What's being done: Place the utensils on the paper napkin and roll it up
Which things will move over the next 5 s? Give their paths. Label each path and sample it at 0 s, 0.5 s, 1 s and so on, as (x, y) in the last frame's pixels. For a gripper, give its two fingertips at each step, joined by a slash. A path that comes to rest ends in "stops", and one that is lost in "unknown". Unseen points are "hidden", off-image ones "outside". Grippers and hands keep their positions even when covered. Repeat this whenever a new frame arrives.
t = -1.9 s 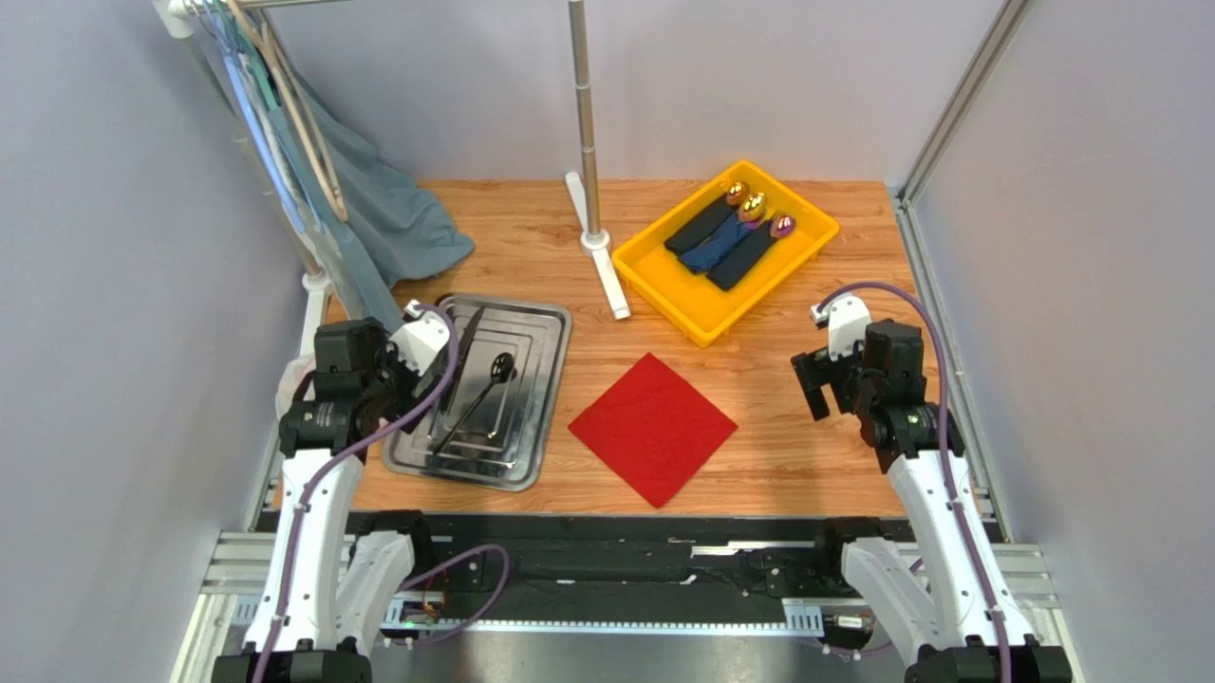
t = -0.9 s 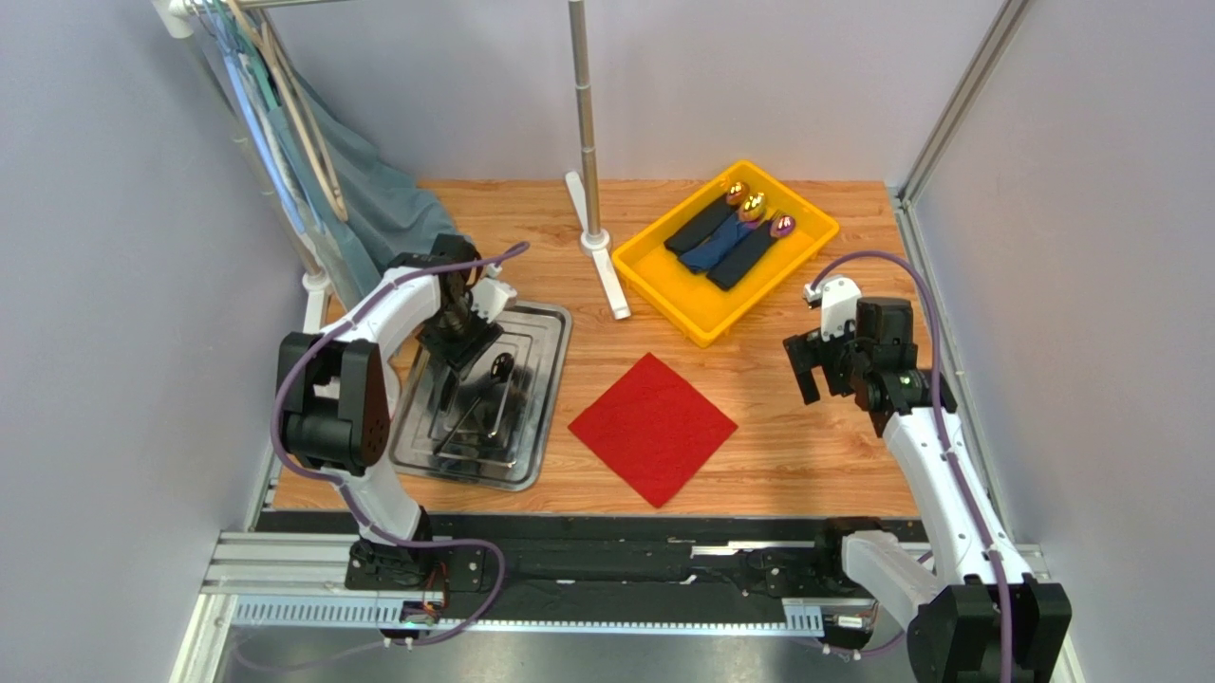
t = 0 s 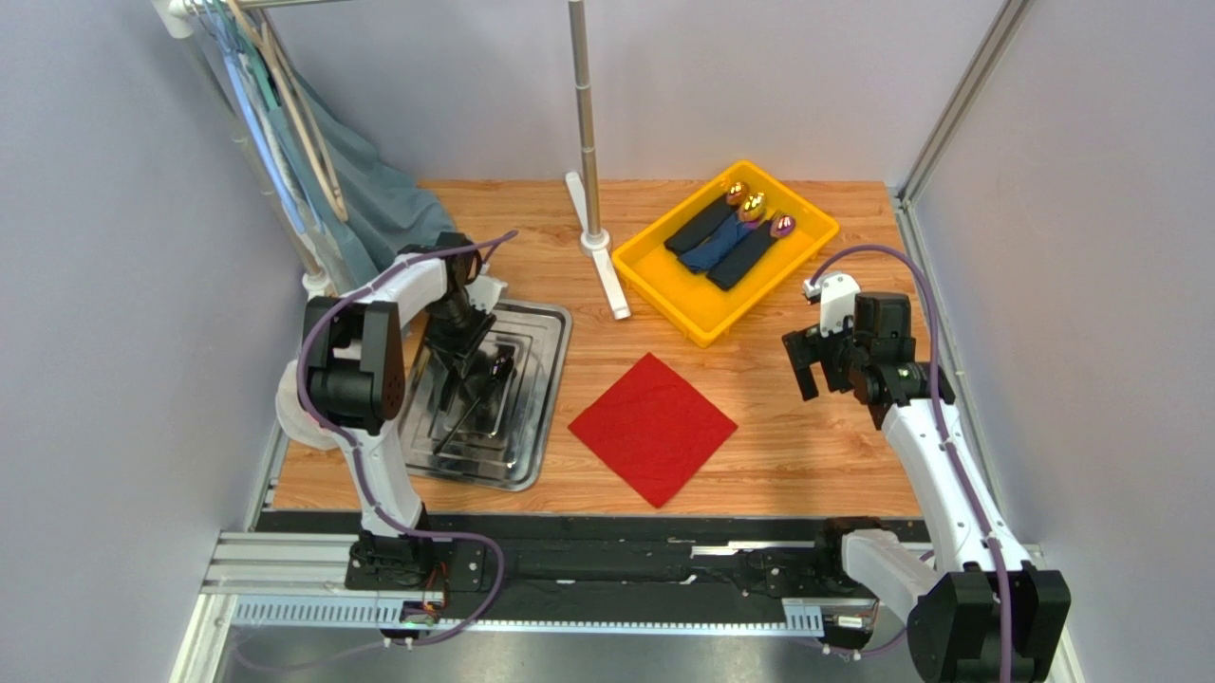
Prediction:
black knife: (461, 359) (461, 359) (461, 349) (508, 340) (614, 380) (652, 385) (648, 392) stops
robot's left gripper: (452, 368)/(465, 375) (454, 367)/(463, 370) (468, 362)/(468, 362) (513, 346)/(513, 346) (619, 383)/(619, 383) (659, 392)/(659, 392) (652, 403)/(652, 403) (645, 406)/(645, 406) (645, 403)/(645, 403) (643, 406)/(647, 405) (637, 394)/(660, 392)
robot's right gripper: (803, 377)/(857, 356) (802, 376)/(856, 355) (794, 367)/(848, 349) (774, 358)/(826, 345) (772, 358)/(824, 346) (770, 360)/(821, 348) (770, 361)/(820, 350) stops

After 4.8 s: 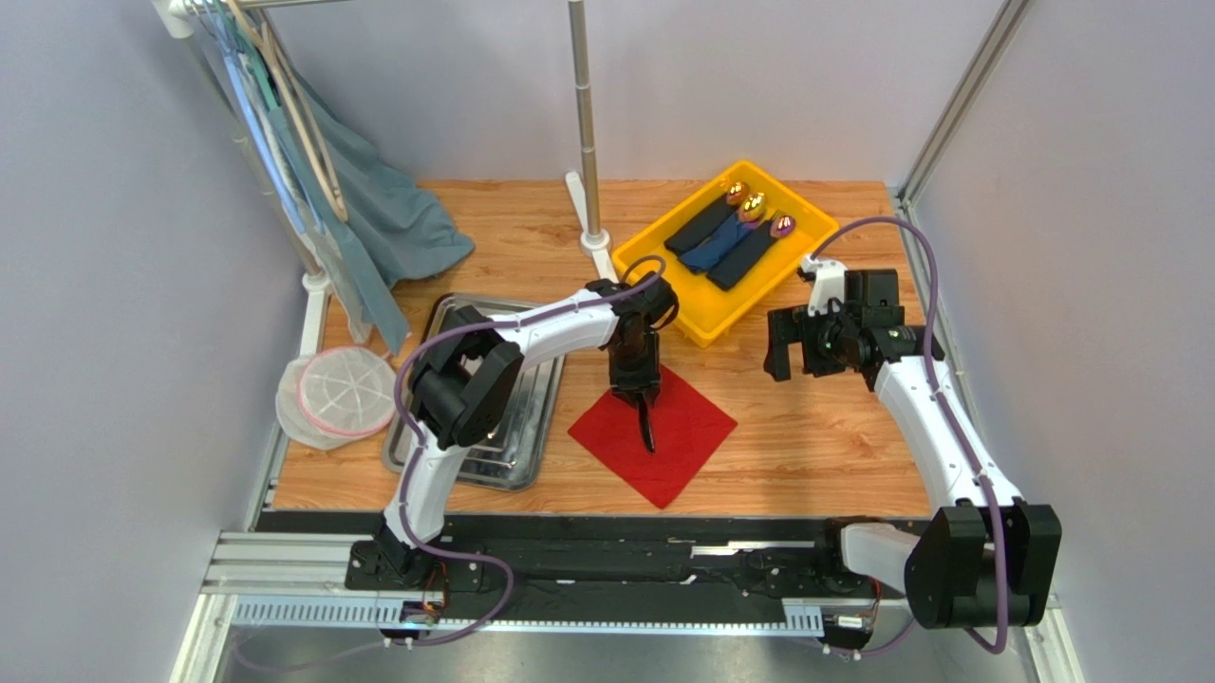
black spoon: (473, 402) (473, 402) (473, 402) (473, 402) (493, 387) (552, 363) (628, 377) (653, 386) stops
robot's left gripper: (638, 405)/(654, 404) (611, 352)/(635, 354) (470, 369)/(490, 375) (470, 383)/(488, 392) (483, 393)/(483, 393) (545, 333)/(545, 333) (638, 367)/(638, 367) (656, 372)/(656, 372) (652, 375)/(652, 375) (647, 380)/(651, 379) (636, 349)/(670, 346)

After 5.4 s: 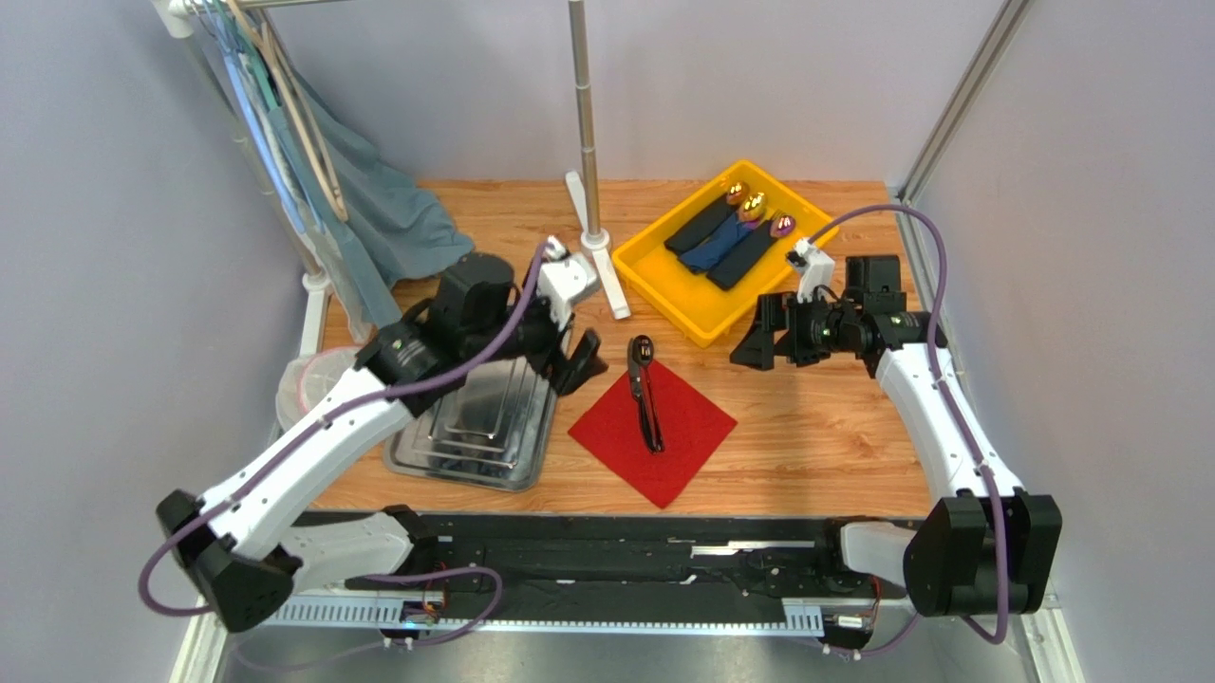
robot's left gripper: (578, 320)/(609, 366) (649, 468)/(645, 487) (670, 494)/(664, 512) (673, 497)/(668, 512) (673, 496)/(668, 512) (672, 501)/(667, 515) (665, 504)/(665, 504) (668, 472)/(668, 472) (660, 439)/(660, 439) (661, 431)/(661, 431) (659, 426)/(659, 426)
robot's right gripper: (731, 358)/(769, 351) (710, 385)/(738, 395) (713, 398)/(741, 408) (714, 400)/(743, 410) (714, 400)/(743, 410) (714, 400)/(744, 411) (714, 400)/(744, 411) (714, 401)/(742, 412) (718, 415)/(724, 418) (696, 436)/(699, 438) (686, 443)/(687, 444)

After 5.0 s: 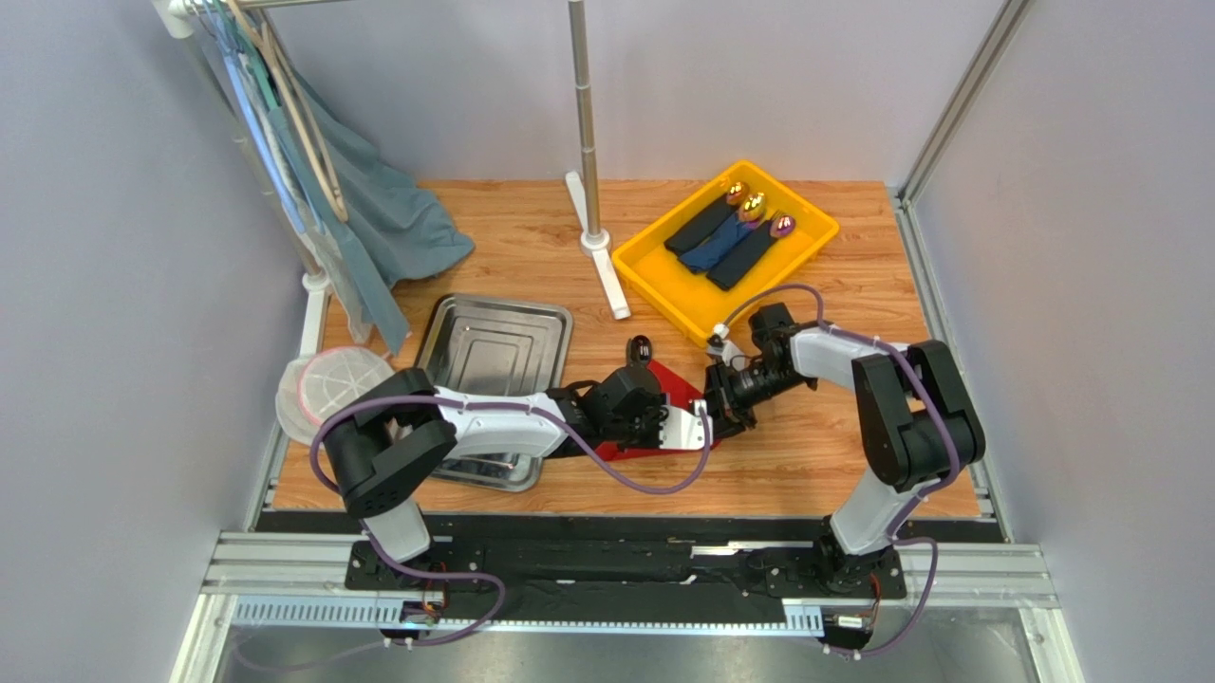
robot's left gripper: (658, 425)/(658, 425) (657, 414)/(657, 414) (654, 414)/(654, 414) (650, 409)/(650, 409) (638, 402)/(640, 411) (643, 454)/(643, 454) (633, 452)/(633, 452) stops

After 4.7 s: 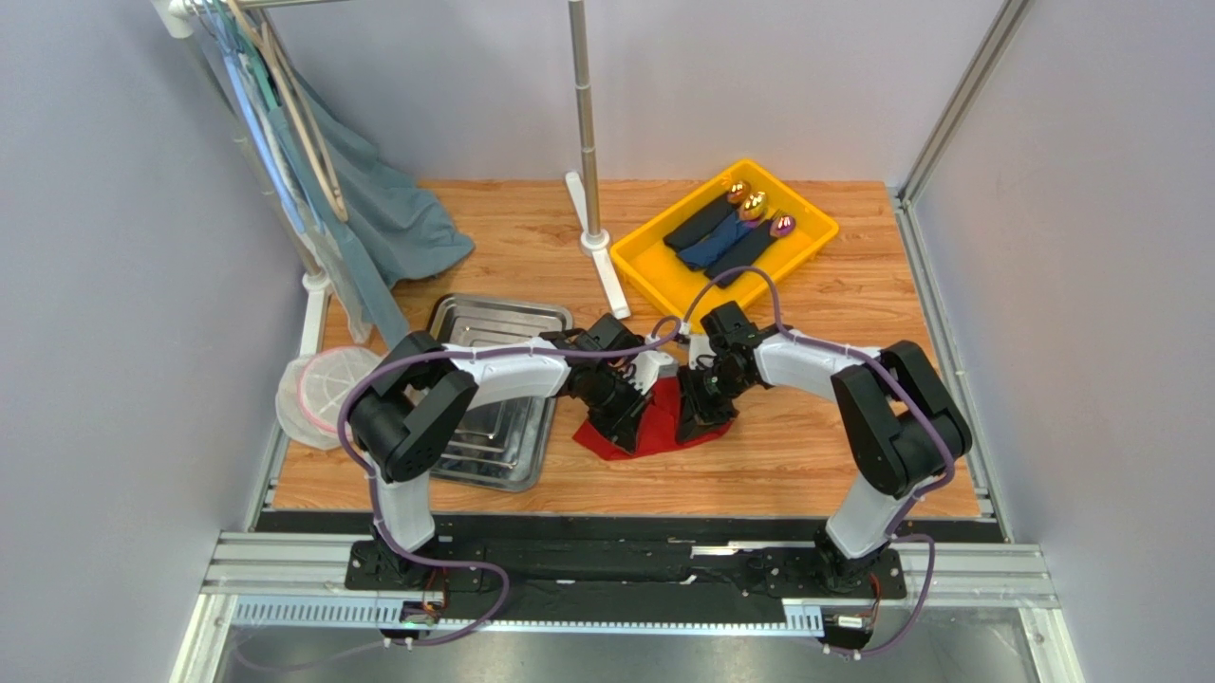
robot's left gripper: (633, 450)/(633, 450) (647, 430)/(647, 430) (656, 427)/(656, 427) (658, 419)/(658, 419) stops
robot's right gripper: (677, 440)/(679, 440) (676, 440)/(678, 440) (676, 440)/(677, 440) (676, 440)/(677, 440) (675, 434)/(677, 434) (667, 441)/(668, 441) (665, 429)/(686, 426) (710, 407)/(741, 412) (697, 413)/(720, 420) (690, 400)/(707, 409) (699, 406)/(719, 416)

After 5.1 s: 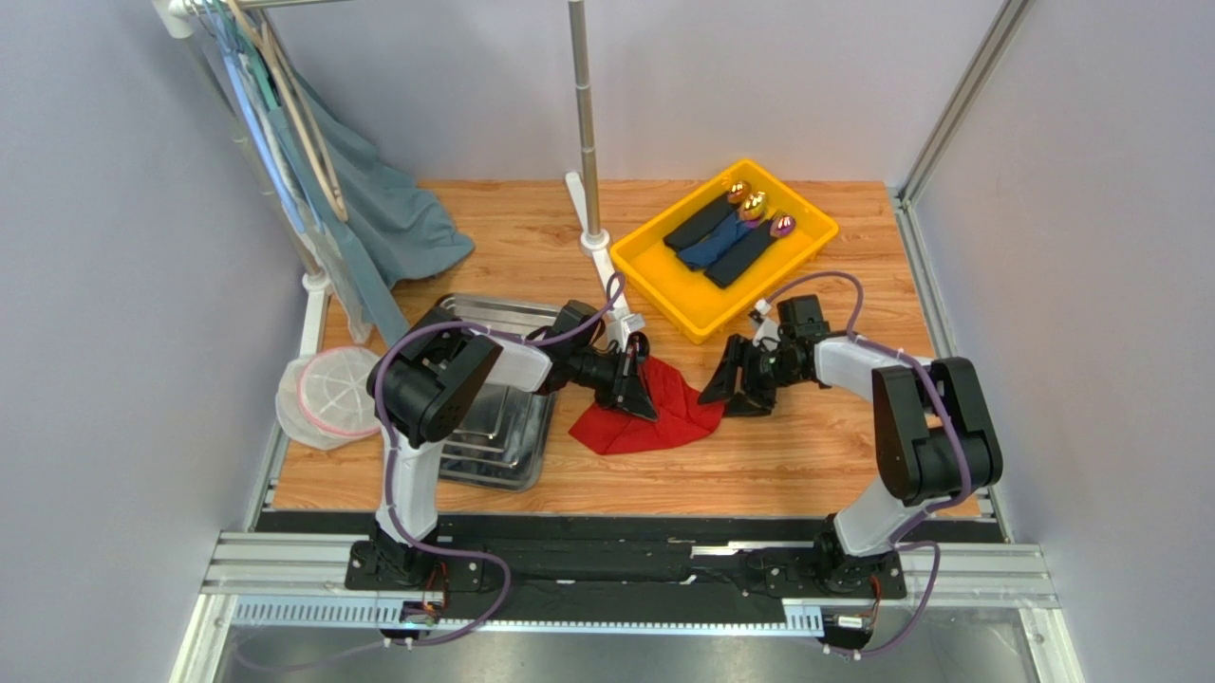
robot's left gripper: (656, 416)/(656, 416) (656, 416)/(656, 416) (656, 416)/(656, 416) (656, 416)/(656, 416) (656, 416)/(656, 416) (656, 416)/(656, 416) (654, 413)/(654, 413) (640, 411)/(641, 412) (613, 421)/(623, 423) (620, 430)/(628, 431) (628, 429)/(628, 429)
robot's right gripper: (699, 400)/(719, 411) (711, 391)/(731, 404) (704, 404)/(713, 411) (704, 404)/(714, 412) (702, 406)/(702, 406) (674, 399)/(674, 399) (664, 401)/(664, 401) (664, 398)/(664, 398) (664, 398)/(664, 398) (664, 398)/(664, 398) (655, 402)/(655, 402)

